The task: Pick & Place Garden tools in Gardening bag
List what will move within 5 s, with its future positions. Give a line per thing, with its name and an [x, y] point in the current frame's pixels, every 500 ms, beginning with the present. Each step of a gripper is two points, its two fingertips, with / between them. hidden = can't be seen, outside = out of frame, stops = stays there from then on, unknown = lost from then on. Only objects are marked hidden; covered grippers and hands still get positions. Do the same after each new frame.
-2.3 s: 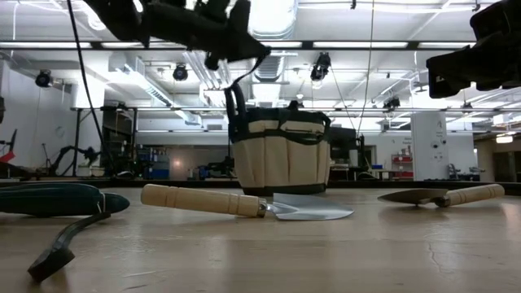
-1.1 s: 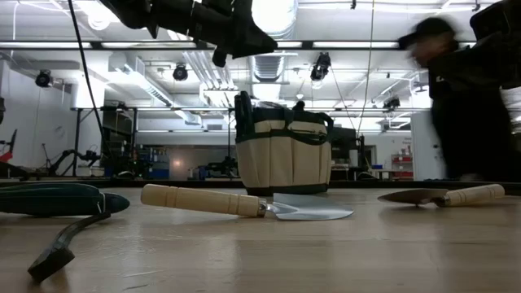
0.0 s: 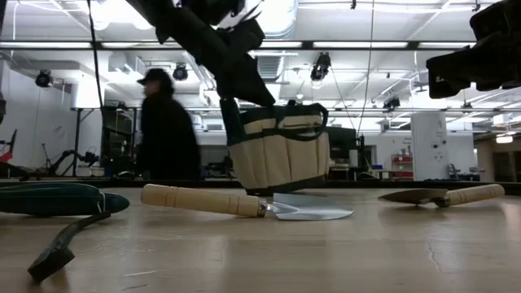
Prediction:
beige and green gardening bag: [279, 150] [281, 151] [283, 151] [282, 151] [283, 151] [281, 151] [265, 149] [233, 149] stops
robot's left gripper: [270, 103]/[273, 100] [271, 115]/[273, 113] [270, 109]/[270, 109] [272, 107]/[272, 106] [272, 109]/[274, 105] [266, 123]/[265, 123] [231, 121]/[231, 121] [194, 122]/[194, 122] [197, 121]/[193, 121] [206, 103]/[201, 101] [238, 68]/[236, 61]

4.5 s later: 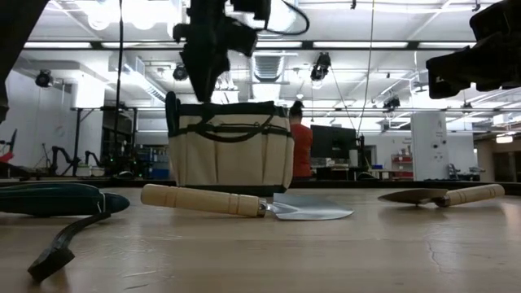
wide trowel with wooden handle: [247, 203] [247, 203] [247, 203] [247, 203] [247, 203] [247, 203] [244, 202] [266, 150] [254, 94] [237, 57] [244, 61]
robot's left gripper: [206, 103]/[201, 101] [238, 68]/[236, 61] [309, 77]/[310, 57] [296, 143]/[297, 129] [325, 175]/[328, 164] [308, 207]/[311, 203] [303, 204]/[303, 203] [322, 126]/[322, 126] [297, 45]/[297, 45] [244, 12]/[244, 12] [248, 23]/[248, 23]

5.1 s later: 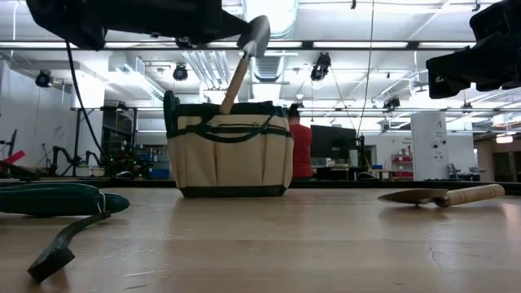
beige and green gardening bag: [230, 150] [230, 150] [230, 150] [228, 150] [221, 150] [221, 150] [221, 150] [221, 150] stops
wide trowel with wooden handle: [246, 63] [251, 80] [259, 94] [251, 105] [240, 110] [236, 107] [236, 107] [233, 108] [230, 109] [223, 111] [210, 114]
robot's left gripper: [249, 25]/[249, 25] [253, 45]/[253, 45] [271, 62]/[271, 62] [256, 74]/[257, 74] [246, 87]/[247, 87] [232, 61]/[234, 59] [249, 48]/[252, 46] [250, 68]/[256, 67] [246, 80]/[246, 80] [232, 81]/[232, 81] [211, 87]/[211, 87]

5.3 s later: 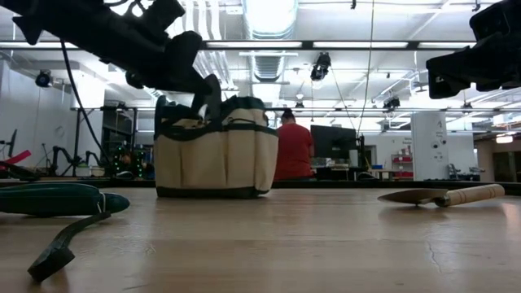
robot's left gripper: [210, 88]/[211, 88] [207, 80]/[214, 80] [205, 42]/[215, 38] [201, 18]/[201, 17] [168, 18]/[168, 17] [140, 26]/[139, 25] [128, 24]/[128, 23] [117, 48]/[116, 47] [114, 55]/[113, 54] stops

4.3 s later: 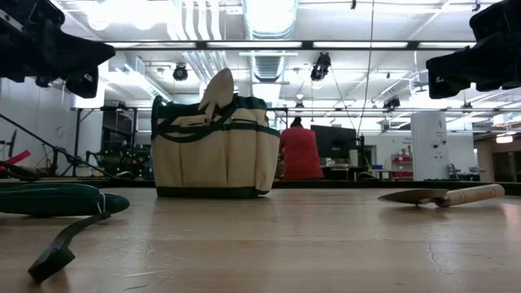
robot's right gripper: [429, 67]/[429, 67] [429, 67]/[429, 67] [428, 63]/[428, 63] [427, 36]/[427, 36] [417, 66]/[417, 66] [427, 84]/[427, 84] [435, 96]/[433, 98] [420, 109]/[407, 116] [427, 160]/[405, 154] [433, 197]/[411, 183] [411, 202]/[397, 190]

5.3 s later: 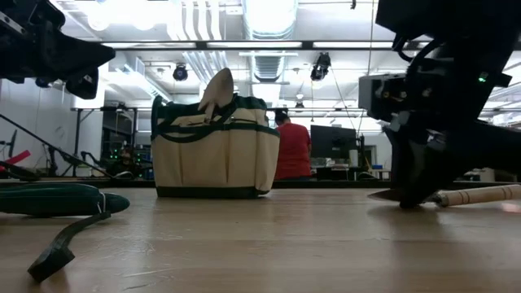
narrow trowel with wooden handle: [445, 195] [401, 186] [331, 111] [277, 24] [233, 11] [205, 16] [201, 48] [198, 74] [199, 85] [197, 106] [201, 115]
robot's right gripper: [399, 200]/[391, 193] [373, 173]/[372, 173] [322, 71]/[322, 71] outside outside outside [204, 15]/[204, 15] [199, 36]/[199, 36] [201, 43]/[201, 43] [204, 54]/[207, 56] [205, 61]/[211, 66]

